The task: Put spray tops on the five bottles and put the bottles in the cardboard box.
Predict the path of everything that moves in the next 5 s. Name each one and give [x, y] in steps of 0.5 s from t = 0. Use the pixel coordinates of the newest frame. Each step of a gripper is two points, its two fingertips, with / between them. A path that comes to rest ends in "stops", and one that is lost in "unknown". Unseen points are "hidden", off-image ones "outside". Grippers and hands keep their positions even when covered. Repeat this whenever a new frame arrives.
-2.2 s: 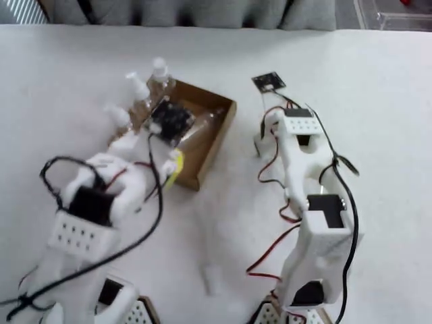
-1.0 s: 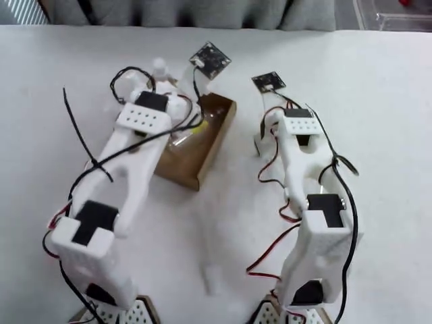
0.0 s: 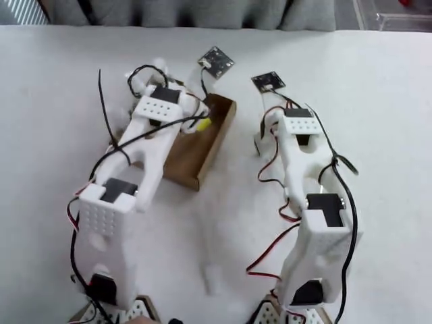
clear plastic bottle: hidden [196, 129] [195, 127] [195, 125] [193, 121] [190, 117] [188, 113] [184, 120] [180, 129] [175, 138] [180, 152]
white spray top: hidden hidden hidden hidden hidden hidden hidden hidden hidden [284, 34] [245, 19]
left gripper: [184, 117]/[206, 128] [186, 121]/[206, 136] [185, 118]/[207, 131] [184, 116]/[207, 125] [184, 109]/[209, 118] [183, 101]/[212, 110] [182, 93]/[215, 102] [175, 101]/[211, 109] [166, 113]/[207, 120] [157, 125]/[202, 131] [164, 138]/[207, 143]
right gripper: [271, 155]/[283, 153] [271, 155]/[283, 153] [271, 155]/[283, 153] [271, 155]/[283, 153] [271, 155]/[283, 153] [271, 155]/[283, 153] [271, 155]/[283, 153] [270, 119]/[287, 116] [269, 75]/[292, 71] [268, 30]/[297, 26] [228, 16]/[264, 10]

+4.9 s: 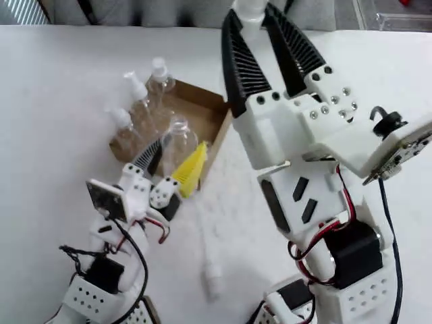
clear plastic bottle: [180, 151] [184, 157] [184, 157] [184, 157] [184, 158] [182, 161] [183, 143] [188, 132] [196, 141] [191, 148] [181, 106]
white spray top: [248, 14] [234, 43] [203, 46] [189, 86] [183, 108] [182, 118] [181, 89] [184, 70] [195, 82] [171, 111] [164, 68]
left gripper: [163, 137]/[205, 142] [167, 141]/[212, 146] [167, 141]/[212, 146] [167, 141]/[212, 146] [166, 142]/[211, 147] [164, 143]/[211, 148] [164, 120]/[212, 122] [168, 105]/[218, 108] [177, 113]/[229, 124] [164, 124]/[221, 136] [155, 87]/[204, 88]
right gripper: [231, 10]/[267, 4] [218, 42]/[250, 36] [188, 46]/[220, 37] [176, 84]/[201, 73] [189, 110]/[207, 102] [219, 129]/[229, 126] [201, 168]/[207, 165] [181, 195]/[187, 189] [177, 196]/[185, 188] [187, 186]/[196, 180] [200, 193]/[206, 189]

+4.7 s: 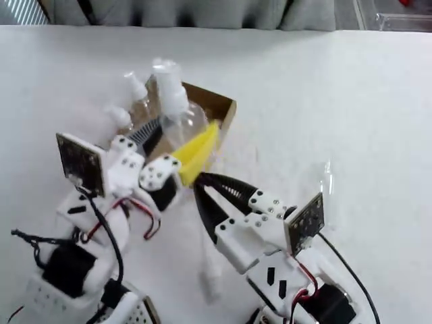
clear plastic bottle: [189, 137] [175, 86] [188, 90] [192, 96] [195, 102] [196, 104] stops
white spray top: [174, 98] [157, 49] [176, 55] [184, 64] [191, 72] [195, 75] [196, 74] [192, 74] [193, 77] stops
left gripper: [163, 116]/[217, 121] [150, 67]/[196, 66] [167, 73]/[206, 72] [173, 80]/[209, 80] [179, 87]/[213, 89] [181, 89]/[215, 90] [182, 88]/[215, 89] [180, 88]/[213, 88] [178, 89]/[215, 92] [176, 90]/[216, 95] [164, 105]/[208, 115]
right gripper: [195, 180]/[200, 173] [204, 202]/[209, 199] [265, 197]/[270, 196] [270, 195]/[274, 194] [274, 193]/[278, 192] stops

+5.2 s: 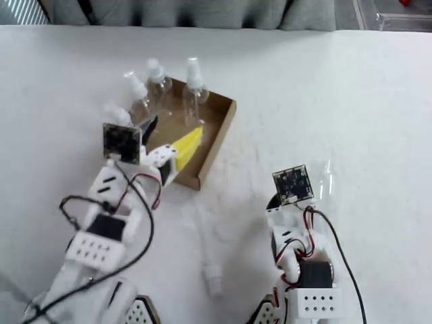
left gripper: [157, 115]/[202, 127] [134, 169]/[183, 182] [140, 188]/[184, 200] [146, 191]/[153, 194] [146, 193]/[152, 195] [145, 199]/[152, 202] [145, 199]/[151, 202] [139, 197]/[146, 200] [102, 187]/[109, 188] [86, 189]/[96, 190] [99, 190]/[112, 190]
right gripper: [275, 194]/[279, 193] [273, 202]/[277, 200] [273, 209]/[278, 206] [287, 204]/[295, 202] [321, 187]/[337, 186] [322, 187]/[348, 190] [308, 188]/[336, 191] [302, 186]/[331, 186] [194, 223]/[216, 204] [161, 221]/[187, 205] [163, 217]/[200, 194]

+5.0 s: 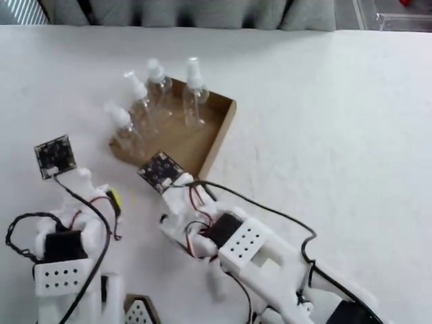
clear plastic bottle: hidden [184, 221] [185, 221] [185, 221] [182, 220] [179, 221] [178, 221] [177, 221] [163, 218] [130, 210] [112, 205]
left gripper: [99, 190]/[112, 190] [125, 192]/[163, 192] [154, 205]/[205, 204] [158, 208]/[197, 205] [158, 209]/[192, 204] [159, 206]/[192, 203] [160, 204]/[192, 201] [159, 205]/[191, 202] [144, 203]/[176, 199] [109, 195]/[142, 188] [91, 193]/[122, 183]
right gripper: [163, 217]/[200, 194] [201, 192]/[226, 177] [208, 191]/[232, 177] [208, 191]/[232, 177] [208, 191]/[232, 177] [208, 191]/[232, 177] [208, 191]/[232, 177] [208, 191]/[232, 177] [208, 203]/[231, 188] [208, 231]/[229, 216] [211, 254]/[227, 242]

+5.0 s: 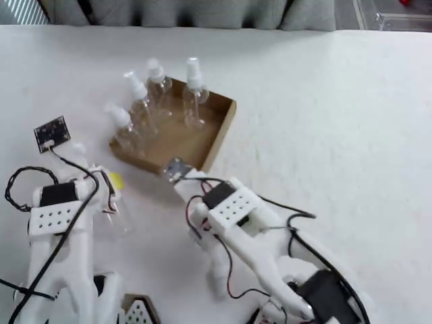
clear plastic bottle: [112, 205] [113, 203] [113, 202] [110, 202] [109, 201] [109, 201] [108, 200] [107, 198] stops
white spray top: [219, 268] [237, 268] hidden [259, 263] [261, 263] [263, 263] hidden hidden hidden hidden hidden
left gripper: [91, 193]/[122, 183] [91, 192]/[122, 182] [91, 192]/[122, 181] [89, 192]/[120, 181] [88, 192]/[119, 181] [88, 192]/[119, 181] [87, 191]/[118, 180] [87, 189]/[118, 178] stops
right gripper: [211, 254]/[227, 242] [231, 245]/[243, 238] [264, 226]/[275, 221] [282, 204]/[297, 199] [284, 207]/[301, 202] [285, 227]/[302, 221] [279, 243]/[290, 235] [269, 257]/[269, 246] [259, 271]/[248, 257] [260, 271]/[250, 257] [268, 257]/[259, 244]

